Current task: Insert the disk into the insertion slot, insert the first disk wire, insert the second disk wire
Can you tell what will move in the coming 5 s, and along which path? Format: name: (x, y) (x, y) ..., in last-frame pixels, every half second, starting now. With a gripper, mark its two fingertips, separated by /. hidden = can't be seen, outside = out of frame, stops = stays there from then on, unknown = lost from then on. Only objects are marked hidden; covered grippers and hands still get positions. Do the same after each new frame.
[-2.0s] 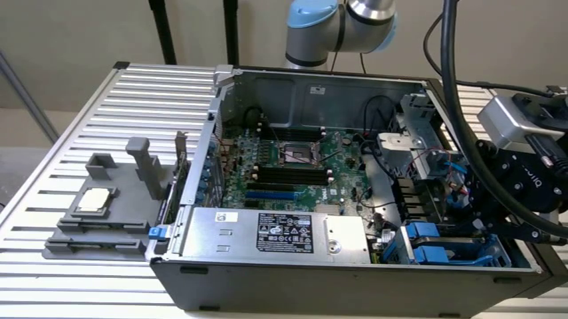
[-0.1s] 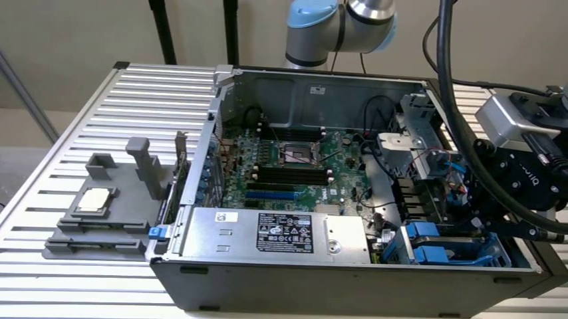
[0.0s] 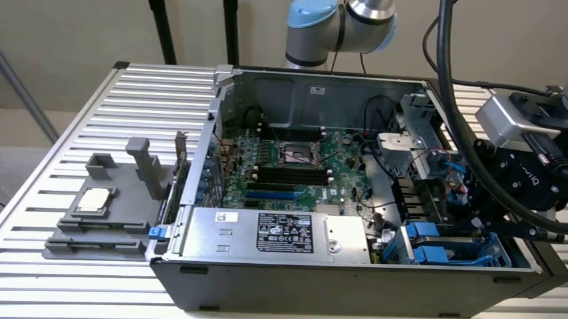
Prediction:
gripper: (466, 221)/(469, 226) (467, 221)/(469, 226) (467, 222)/(469, 226) (466, 223)/(468, 227) (465, 224)/(467, 228) (465, 224)/(467, 229) (466, 222)/(469, 228) (473, 212)/(478, 223) (482, 202)/(488, 213) (473, 202)/(479, 213) (455, 202)/(461, 214)

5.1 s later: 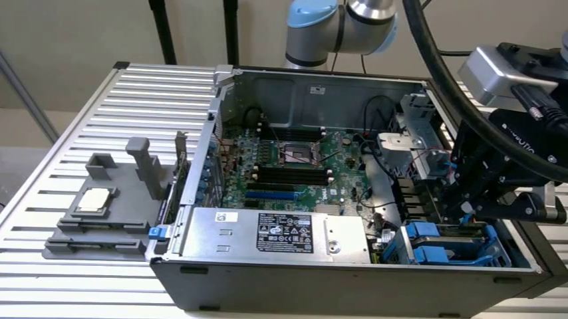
gripper: (453, 202)/(458, 214) (452, 202)/(457, 214) (452, 202)/(457, 214) (452, 202)/(457, 213) (455, 198)/(460, 209) (457, 195)/(462, 206) (457, 195)/(462, 206) (457, 195)/(462, 206) (458, 195)/(463, 205) (458, 193)/(463, 203) (461, 191)/(469, 208)

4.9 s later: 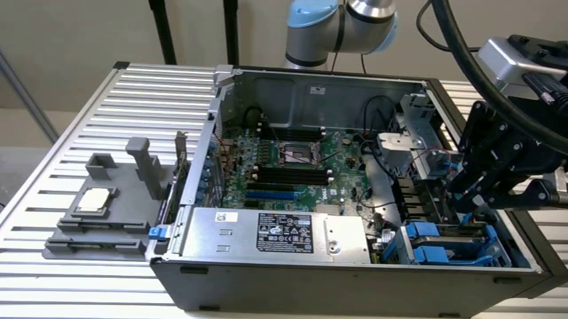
gripper: (460, 191)/(469, 207) (461, 193)/(469, 209) (460, 195)/(469, 211) (459, 194)/(468, 210) (459, 195)/(468, 210) (462, 200)/(466, 207) (463, 202)/(466, 207) (463, 203)/(466, 208) (465, 209)/(467, 214) (465, 215)/(467, 220) (462, 217)/(464, 223)

